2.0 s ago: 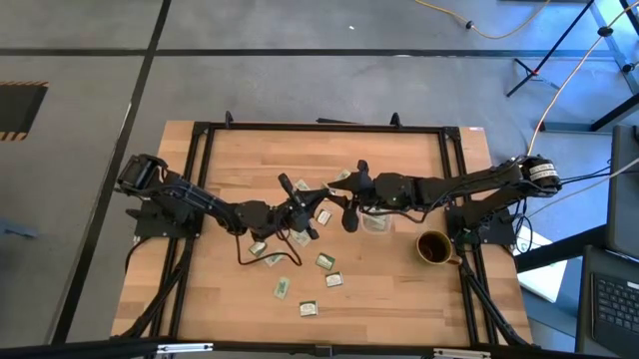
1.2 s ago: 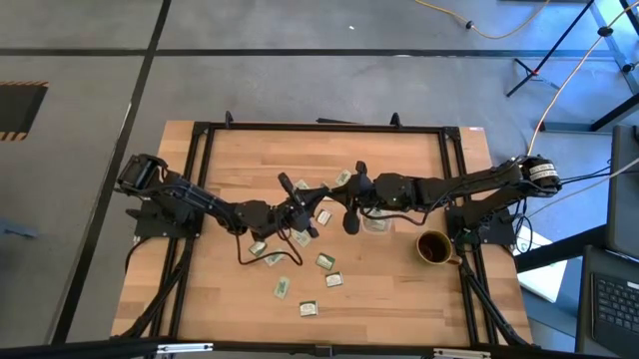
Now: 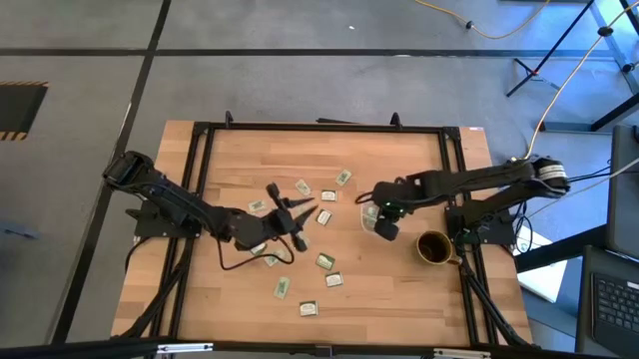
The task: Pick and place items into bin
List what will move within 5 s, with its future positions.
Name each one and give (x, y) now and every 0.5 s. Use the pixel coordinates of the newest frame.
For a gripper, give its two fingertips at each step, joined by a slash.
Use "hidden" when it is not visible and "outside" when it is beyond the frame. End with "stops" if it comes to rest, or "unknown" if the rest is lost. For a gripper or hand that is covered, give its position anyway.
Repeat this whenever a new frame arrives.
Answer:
green and white tea packet: hidden (251, 223) hidden hidden hidden hidden hidden hidden hidden (326, 233) (326, 233)
robot's left gripper: (315, 198)/(318, 204) (301, 208)/(302, 214) (270, 214)/(271, 219) (259, 220)/(260, 225) (258, 223)/(258, 224) (267, 218)/(267, 218) (312, 222)/(312, 223) (323, 238)/(323, 239) (327, 236)/(327, 236) (327, 236)/(327, 236) (325, 231)/(320, 239)
robot's right gripper: (381, 215)/(381, 214) (381, 221)/(381, 219) (381, 213)/(385, 204) (379, 213)/(384, 204) (379, 213)/(384, 204) (373, 213)/(377, 204) (348, 219)/(347, 208) (331, 233)/(328, 221) (329, 239)/(326, 227) (328, 234)/(327, 232) (329, 231)/(329, 231)

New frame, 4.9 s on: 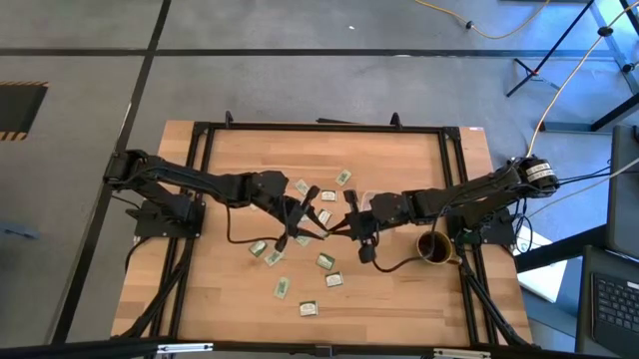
green and white tea packet: (326, 233) hidden hidden hidden hidden hidden hidden (371, 212) stops
green and white tea packet: (258, 248) (258, 248) (258, 248) (258, 248) (258, 248) hidden hidden hidden hidden hidden (323, 178)
robot's left gripper: (328, 232)/(324, 239) (302, 228)/(298, 236) (293, 232)/(292, 239) (286, 232)/(285, 238) (275, 232)/(274, 238) (267, 240)/(267, 246) (264, 242)/(263, 248) (263, 246)/(263, 247) (284, 220)/(284, 221) (322, 184)/(323, 184) (324, 178)/(325, 179)
robot's right gripper: (328, 233)/(328, 233) (363, 217)/(363, 217) (377, 222)/(377, 222) (378, 219)/(378, 218) (379, 208)/(382, 200) (381, 203)/(385, 196) (380, 199)/(384, 192) (380, 199)/(384, 192) (360, 194)/(364, 186) (332, 198)/(334, 189) (325, 192)/(327, 183)

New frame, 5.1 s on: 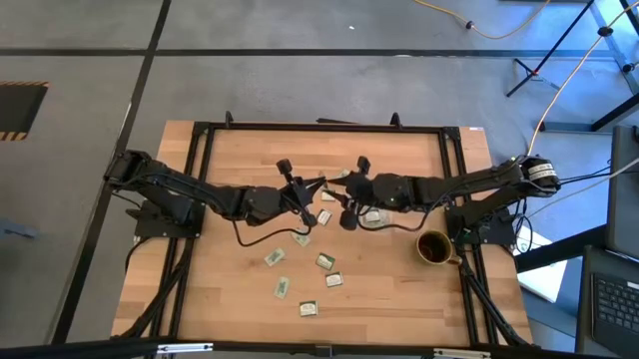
green and white tea packet: (323, 177) (326, 176) (327, 176) (337, 179) hidden hidden hidden (372, 218) stops
robot's left gripper: (325, 178)/(325, 178) (329, 178)/(329, 179) (328, 178)/(329, 179) (317, 177)/(321, 187) (305, 222)/(305, 230) (305, 223)/(305, 230) (304, 223)/(304, 230) (293, 225)/(293, 232) (286, 246)/(285, 251) (284, 253)/(283, 256) (283, 254)/(283, 254)
robot's right gripper: (324, 191)/(327, 182) (324, 185)/(327, 177) (325, 181)/(326, 180) (337, 184)/(337, 183) (371, 212)/(371, 212) (376, 220)/(376, 220) (376, 219)/(376, 217) (376, 207)/(378, 203) stops

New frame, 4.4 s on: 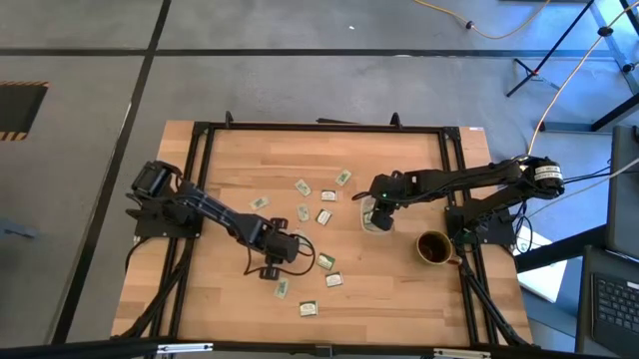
pale green tea packet: hidden hidden hidden (323, 195) (329, 189) (332, 186) (332, 185) (332, 185) (353, 191) (371, 208) (373, 212)
robot's left gripper: (284, 253)/(284, 257) (283, 254)/(283, 254) (304, 221)/(304, 221) (327, 187)/(327, 188) (329, 183)/(329, 183) (332, 180)/(332, 181) (333, 180)/(333, 180) (329, 178)/(331, 182) (313, 195)/(316, 203) (288, 204)/(289, 210) (264, 197)/(267, 202)
robot's right gripper: (376, 206)/(378, 202) (376, 205)/(378, 202) (359, 199)/(361, 195) (336, 202)/(336, 197) (334, 204)/(335, 195) (330, 198)/(332, 187) (331, 192)/(333, 184) (332, 189)/(332, 189) (353, 190)/(353, 190) (380, 222)/(380, 222) (381, 225)/(381, 224)

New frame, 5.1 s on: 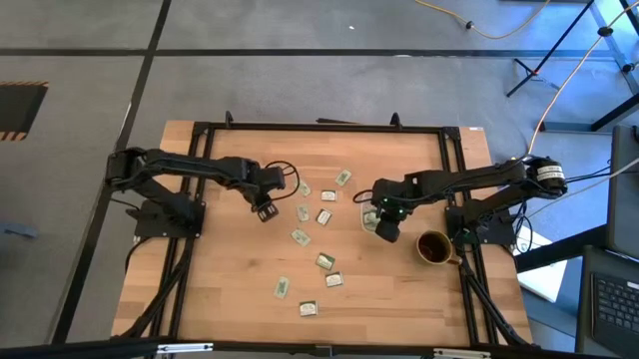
robot's left gripper: (262, 198)/(265, 204) (265, 200)/(267, 205) (265, 206)/(265, 208) (275, 204)/(275, 204) (321, 221)/(321, 221) (326, 232)/(326, 232) stops
robot's right gripper: (381, 224)/(381, 223) (381, 224)/(382, 222) (381, 224)/(382, 222) (380, 220)/(381, 218) (351, 212)/(351, 209) (340, 225)/(338, 214) (338, 231)/(333, 215) (330, 242)/(324, 225) stops

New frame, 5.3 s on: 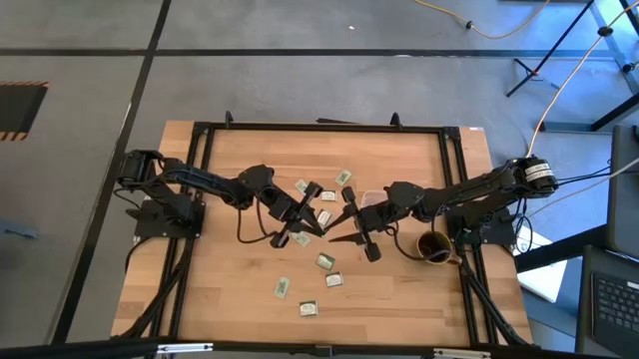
pale green tea packet: (324, 231) (326, 233) (343, 222) (357, 213) hidden hidden (369, 208) stops
pale green tea packet: (282, 287) (282, 287) (282, 287) (282, 287) (282, 287) (282, 287) (281, 288) (281, 288) (283, 281) (292, 263) (305, 234)
robot's left gripper: (324, 235)/(324, 235) (326, 236)/(325, 236) (327, 227)/(322, 234) (317, 231)/(314, 237) (304, 253)/(300, 259) (296, 257)/(293, 263) (289, 275)/(287, 278) (284, 275)/(281, 279) (283, 275)/(283, 275) (300, 251)/(300, 251) (318, 199)/(318, 199)
robot's right gripper: (329, 242)/(324, 231) (327, 236)/(326, 236) (330, 230)/(330, 229) (360, 217)/(360, 216) (373, 221)/(373, 221) (372, 217)/(374, 213) (372, 217)/(374, 211) (372, 216)/(375, 210) (372, 216)/(375, 210) (364, 207)/(368, 200) (336, 203)/(337, 195)

